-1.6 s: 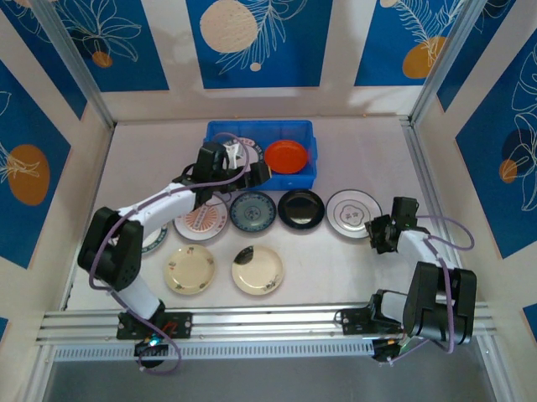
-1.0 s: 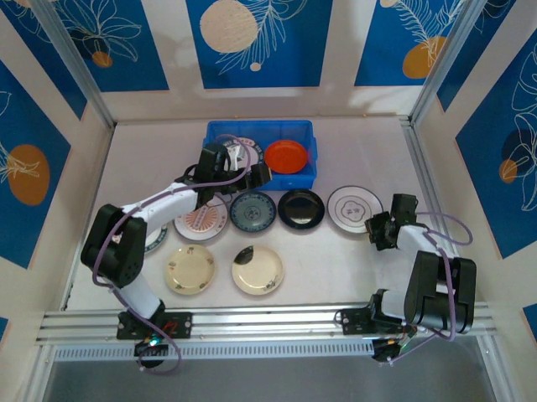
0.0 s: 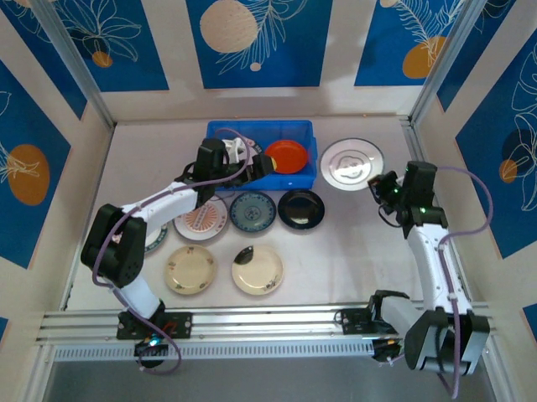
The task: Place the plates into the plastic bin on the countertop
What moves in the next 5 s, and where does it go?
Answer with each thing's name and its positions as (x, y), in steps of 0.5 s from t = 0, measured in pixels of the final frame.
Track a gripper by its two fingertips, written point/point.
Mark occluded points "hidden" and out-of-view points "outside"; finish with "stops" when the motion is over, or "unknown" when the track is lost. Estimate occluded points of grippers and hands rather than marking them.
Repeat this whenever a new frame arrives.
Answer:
white plate with thin dark rim: (352, 164) (320, 163) (289, 161) (257, 160) (252, 154) (246, 150) (240, 151) (237, 152) stops
robot's left gripper: (258, 173)/(275, 166) (258, 169)/(270, 161) (247, 165)/(248, 165) (241, 167)/(242, 166) (200, 164)/(211, 150) (190, 173)/(204, 159) (190, 176)/(204, 162) (191, 178)/(205, 163) (191, 178)/(205, 165) (192, 180)/(208, 167) (210, 186)/(227, 177)
robot's right gripper: (372, 183)/(372, 183) (315, 171)/(315, 171) (291, 161)/(293, 163) (279, 146)/(280, 146) (274, 143)/(274, 143) (271, 146)/(271, 146) (257, 140)/(257, 141) (251, 136)/(259, 139) (253, 142)/(262, 145) (259, 135)/(268, 138) (295, 160)/(306, 163)

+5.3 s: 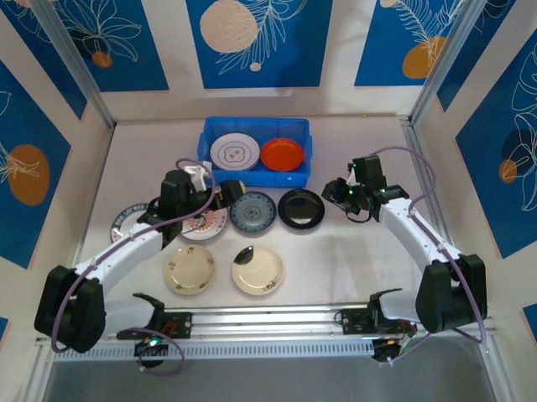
black plate: (301, 209) (301, 209) (301, 209) (301, 208) (304, 205) (304, 200) (295, 197) (290, 186) (283, 145) stops
robot's left gripper: (225, 194)/(243, 187) (241, 196)/(259, 189) (249, 195)/(266, 188) (255, 201)/(273, 195) (256, 205)/(275, 200) (259, 200)/(277, 195) (271, 192)/(272, 192) (271, 186)/(271, 186) (257, 139)/(257, 138) (260, 140)/(261, 140) (262, 145)/(263, 144)
robot's right gripper: (325, 194)/(332, 198) (326, 210)/(333, 216) (322, 214)/(328, 219) (319, 214)/(323, 217) (321, 214)/(321, 214) (327, 207)/(327, 207) (316, 202)/(317, 202) (316, 187)/(323, 193) (338, 178)/(345, 185) (339, 181)/(345, 188) (337, 183)/(344, 190)

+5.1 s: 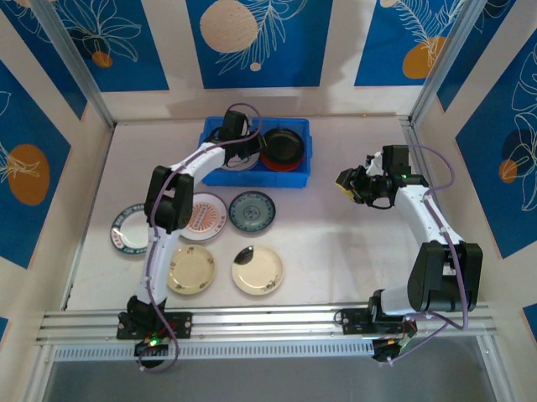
robot's left gripper: (262, 145)/(263, 144) (262, 145)/(263, 145) (257, 146)/(268, 140) (259, 146)/(268, 142) (261, 148)/(267, 146) (259, 131)/(271, 125) (251, 160)/(272, 154) (240, 219)/(262, 219) (237, 232)/(259, 229) stops
robot's right gripper: (337, 183)/(344, 190) (336, 184)/(342, 191) (332, 185)/(338, 192) (329, 186)/(336, 193) (328, 189)/(334, 194) (308, 208)/(315, 212) (286, 237)/(294, 238) (279, 253)/(287, 253) (278, 262)/(284, 262) (276, 262)/(279, 262) (278, 257)/(279, 257)

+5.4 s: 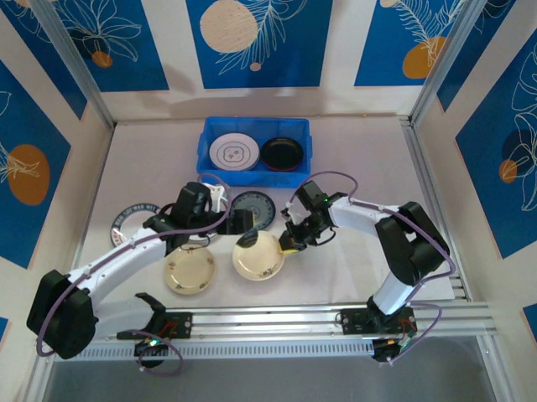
cream plate with dark patch: (258, 255) (262, 237) (264, 224) (263, 200) (267, 159) (273, 142) (277, 140) (280, 142) (280, 147) (279, 150) (280, 151)
robot's left gripper: (229, 220)/(252, 220) (226, 215)/(247, 213) (236, 216)/(244, 214) (241, 204)/(241, 204) (241, 151)/(241, 151) (251, 136)/(252, 136) (257, 140)/(258, 140) (260, 142)/(261, 141) (262, 147)/(268, 143) (259, 145)/(271, 138) (260, 145)/(273, 139)
robot's right gripper: (281, 251)/(282, 251) (289, 234)/(289, 234) (286, 222)/(286, 222) (292, 212)/(301, 216) (326, 206)/(335, 213) (325, 205)/(334, 213) (323, 207)/(331, 215) (322, 208)/(330, 216) (320, 208)/(328, 216) (319, 210)/(327, 217) (317, 211)/(325, 218)

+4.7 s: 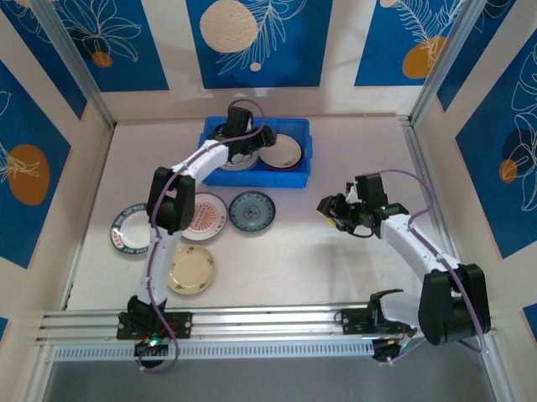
blue-green patterned plate: (252, 211) (252, 211) (252, 211) (252, 211) (252, 211) (252, 211) (252, 211) (251, 212) (266, 209) (264, 197) (263, 185)
robot's left gripper: (258, 145)/(272, 138) (260, 147)/(275, 141) (255, 147)/(276, 145) (243, 214)/(263, 213) (242, 227)/(261, 225) (238, 237)/(257, 233) (236, 234)/(255, 230) (233, 232)/(251, 227) (224, 224)/(241, 218) (236, 217)/(246, 213) (244, 208)/(244, 207)
robot's right gripper: (318, 210)/(326, 217) (313, 211)/(321, 217) (300, 207)/(310, 213) (290, 211)/(297, 215) (281, 211)/(286, 214) (273, 214)/(278, 217) (270, 215)/(274, 217) (271, 216)/(272, 217) (287, 215)/(288, 215) (285, 220)/(286, 220) (286, 216)/(291, 219)

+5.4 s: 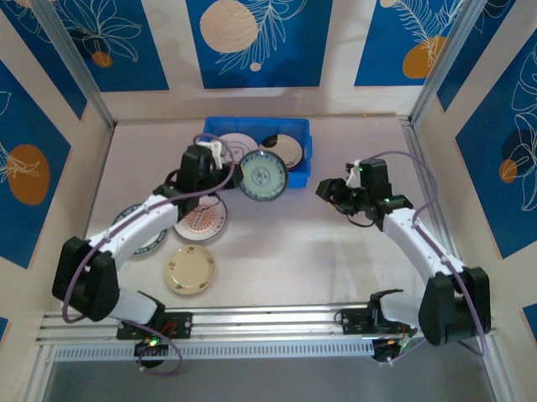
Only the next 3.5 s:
blue-green patterned plate: (262, 175) (279, 142) (280, 145) (279, 148) stops
robot's left gripper: (241, 171)/(241, 171) (258, 138)/(258, 138) (262, 142)/(263, 142) (261, 145)/(265, 143) (255, 148)/(267, 142) (259, 144)/(260, 143) stops
robot's right gripper: (316, 192)/(325, 198) (333, 191)/(341, 199) (335, 193)/(343, 201) (334, 193)/(342, 201) (333, 193)/(341, 201) (330, 195)/(338, 203) (329, 196)/(336, 204) (319, 195)/(327, 202)

